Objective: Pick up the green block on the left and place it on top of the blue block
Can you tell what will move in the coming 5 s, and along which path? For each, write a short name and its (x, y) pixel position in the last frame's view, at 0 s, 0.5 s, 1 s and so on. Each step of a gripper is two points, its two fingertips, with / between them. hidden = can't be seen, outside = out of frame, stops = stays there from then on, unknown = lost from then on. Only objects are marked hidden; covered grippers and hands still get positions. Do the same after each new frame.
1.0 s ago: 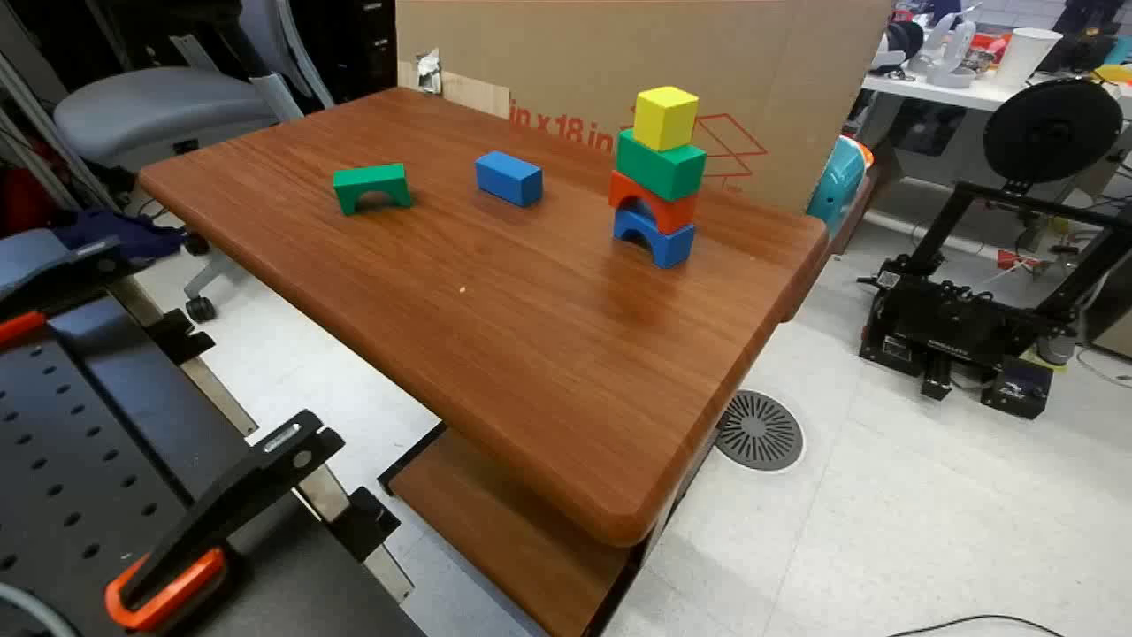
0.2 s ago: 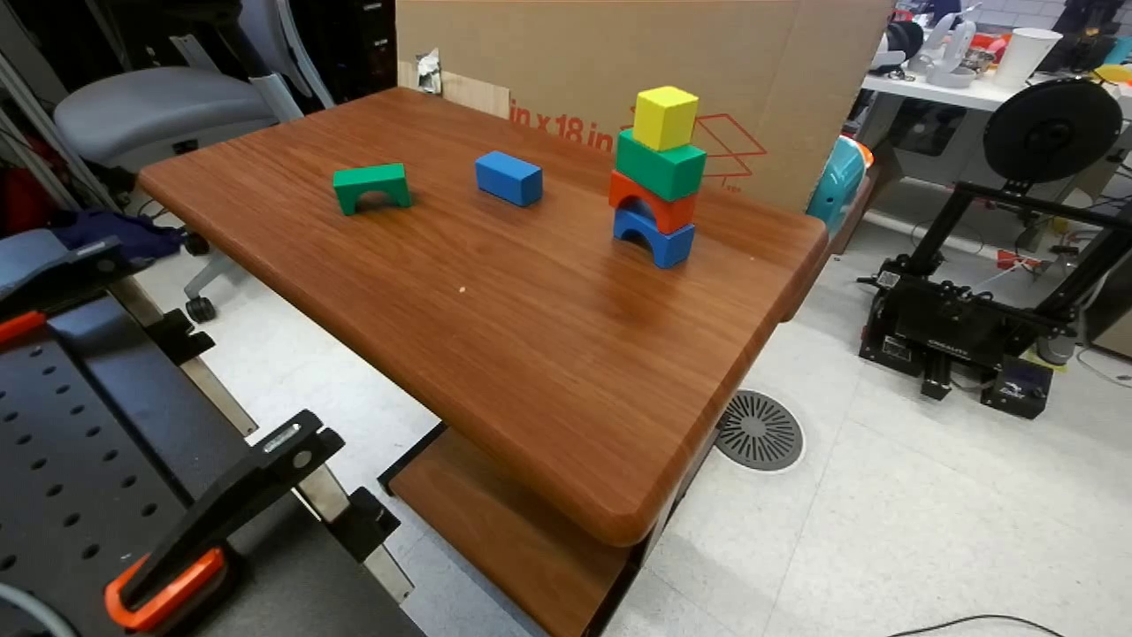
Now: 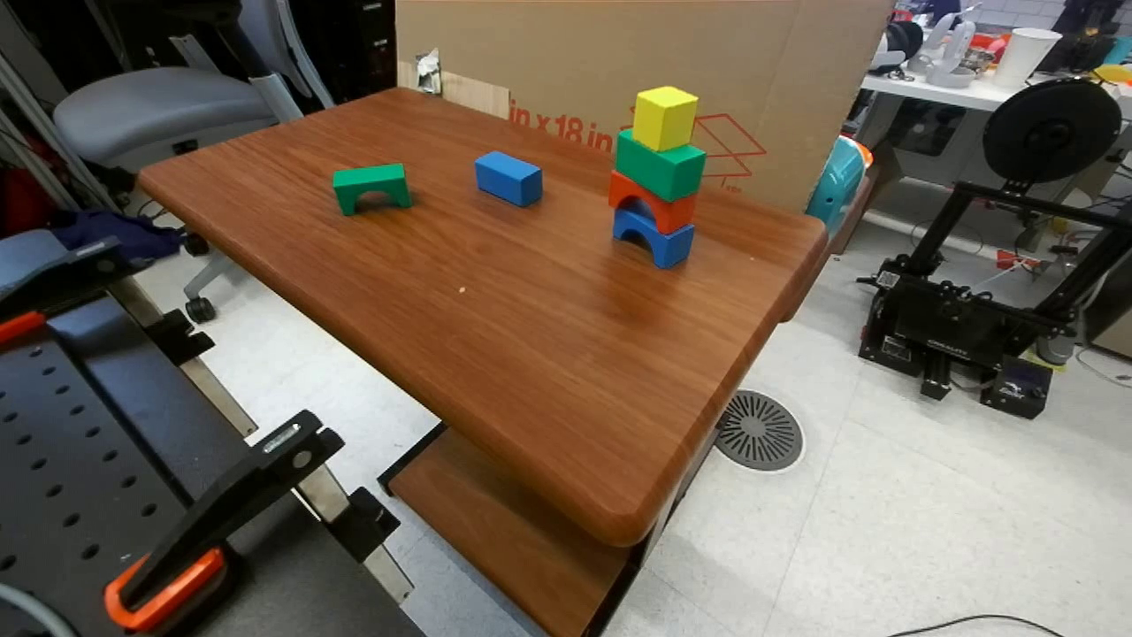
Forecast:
green arch block: (371, 188) (371, 188) (371, 188) (371, 188) (371, 188) (371, 188) (371, 188) (363, 184) (366, 158) (388, 114) (419, 104)
gripper: outside outside (338, 44)/(196, 47) (392, 112)/(271, 118) (416, 151)/(305, 168) (419, 171)/(314, 189) (422, 182)/(320, 196) (399, 186)/(331, 195) (404, 170)/(333, 172) (428, 112)/(352, 107) (458, 121)/(386, 113)

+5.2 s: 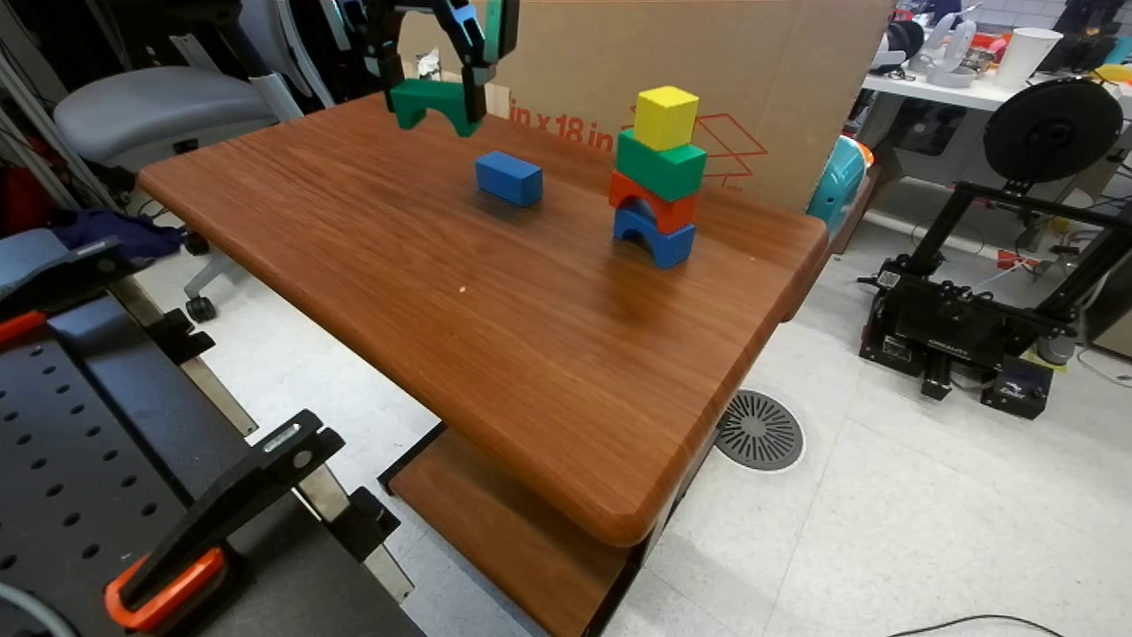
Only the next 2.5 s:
green arch block: (433, 106) (452, 112) (471, 117) (489, 122) (502, 135) (503, 147)
gripper: (473, 122)/(403, 113) (507, 150)/(443, 139) (511, 148)/(452, 132) (518, 144)/(462, 125) (529, 158)/(477, 137) (527, 169)/(476, 147)

